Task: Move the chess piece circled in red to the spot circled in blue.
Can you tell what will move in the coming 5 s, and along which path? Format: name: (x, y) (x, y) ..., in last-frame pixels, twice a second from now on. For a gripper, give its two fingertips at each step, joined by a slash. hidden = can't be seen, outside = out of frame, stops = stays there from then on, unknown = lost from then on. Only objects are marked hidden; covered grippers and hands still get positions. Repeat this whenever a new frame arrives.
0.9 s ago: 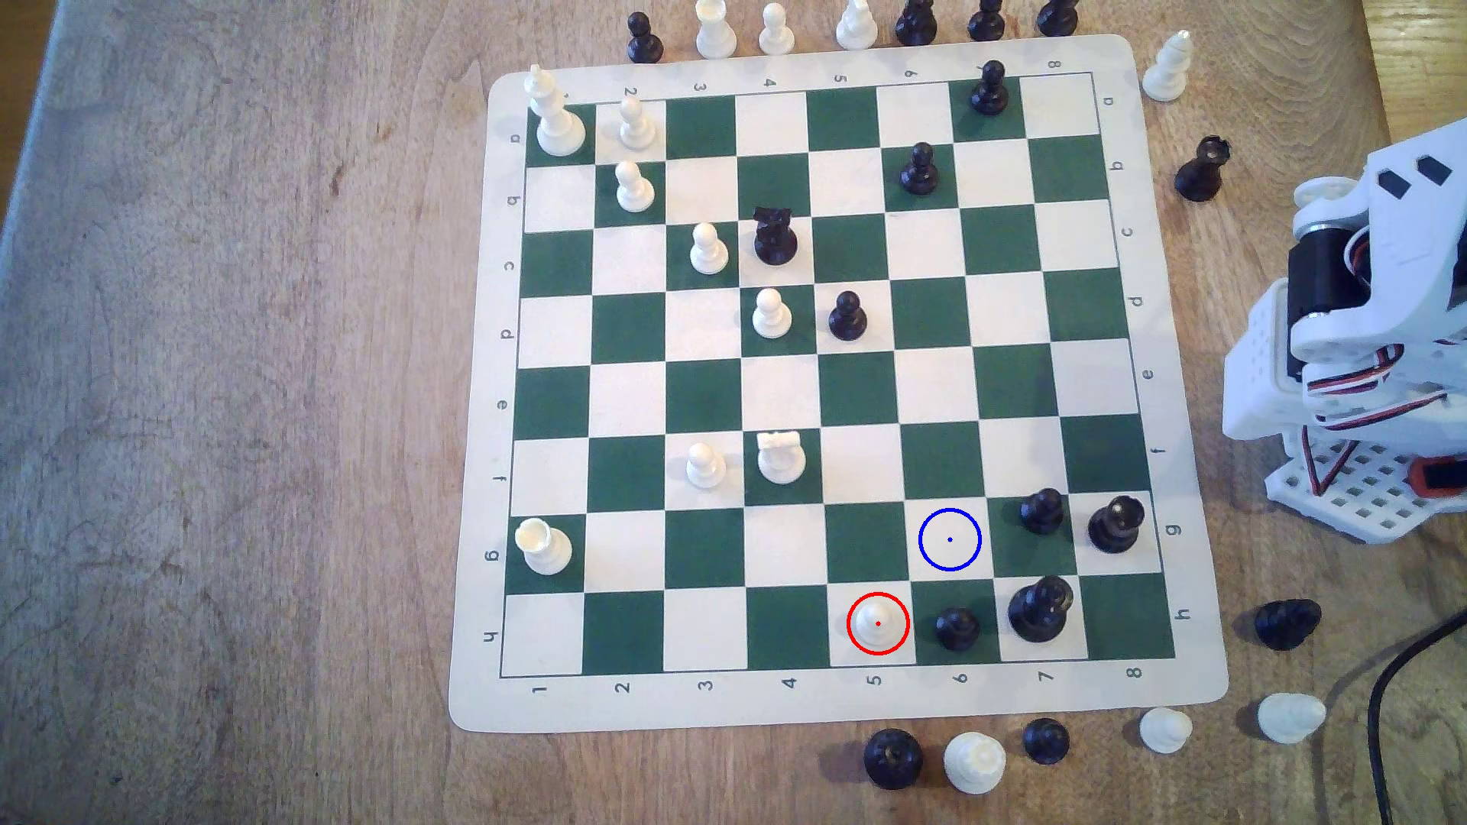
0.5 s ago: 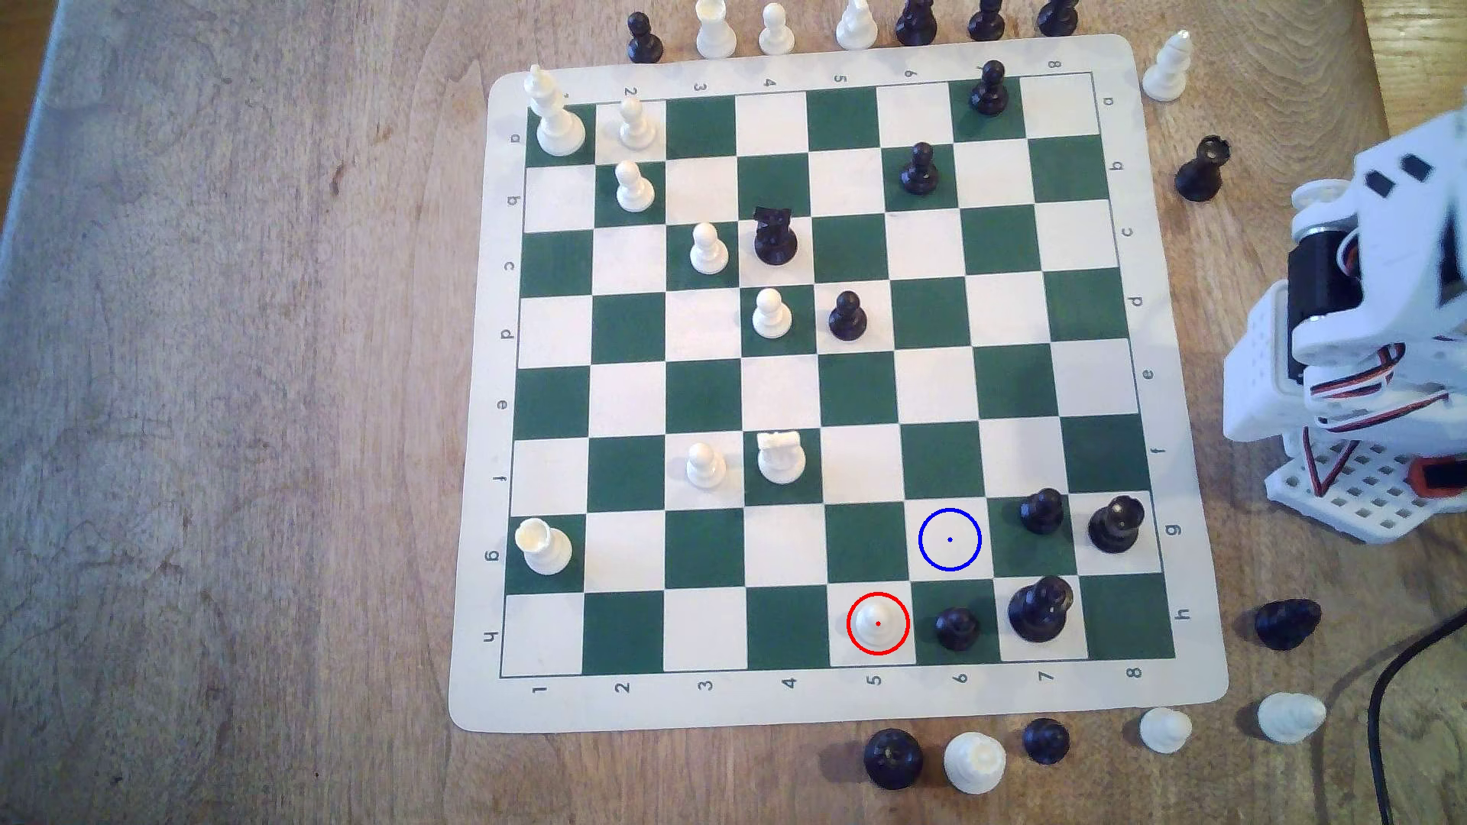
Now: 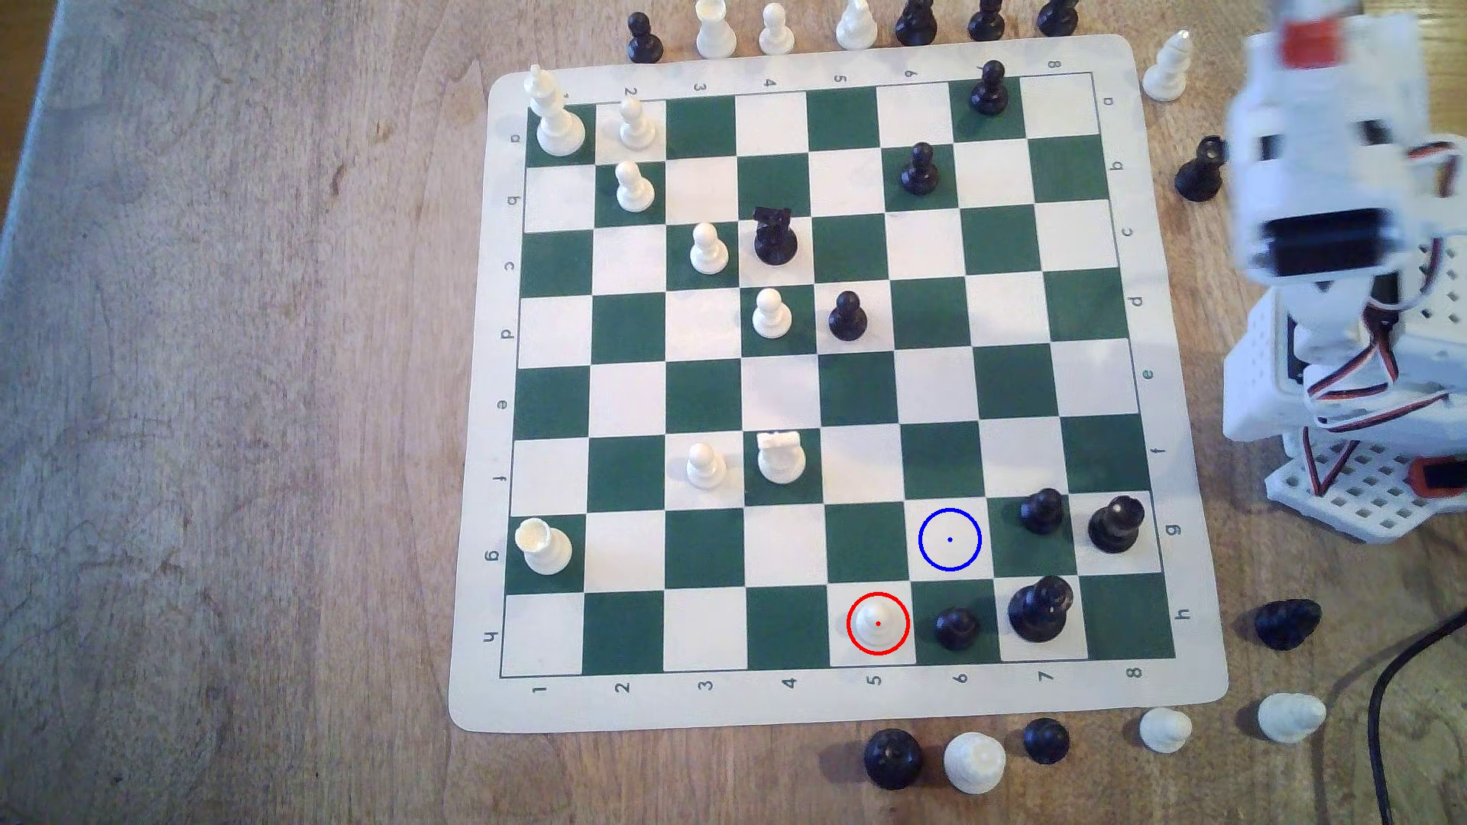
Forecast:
gripper: (1256, 3)/(1255, 3) (898, 250)/(898, 255) (953, 513)/(964, 508) (941, 599)/(969, 579) (922, 614)/(950, 594) (891, 622)/(916, 606) (887, 622)/(912, 607) (869, 637)/(894, 621) (874, 640)/(897, 625) (874, 640)/(886, 632) (897, 629)/(909, 621)

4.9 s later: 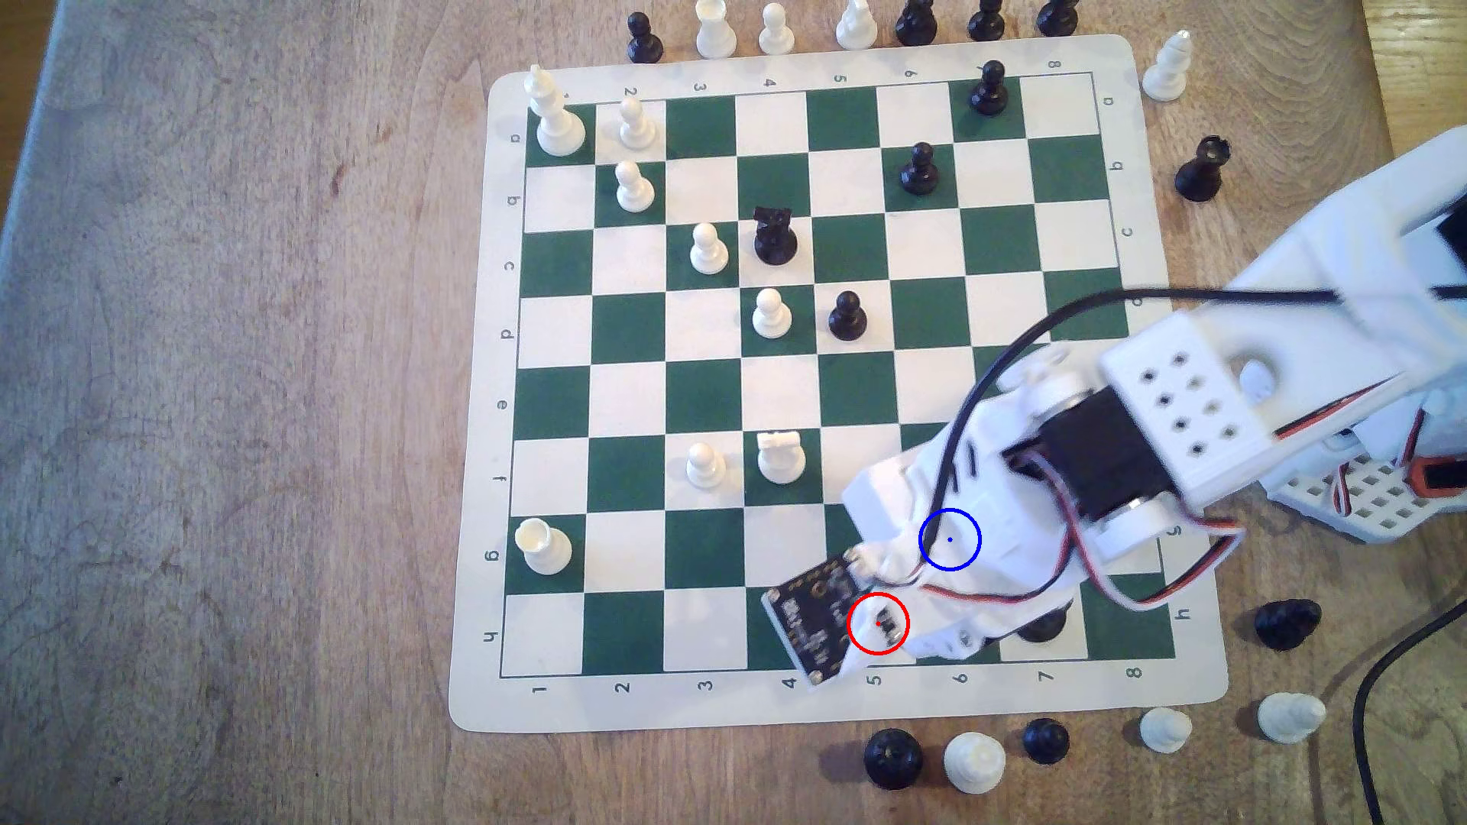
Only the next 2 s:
gripper: (886, 637)/(898, 629) (946, 578)/(957, 571) (942, 572)/(953, 565) (949, 559)/(961, 552) (948, 560)/(973, 545)

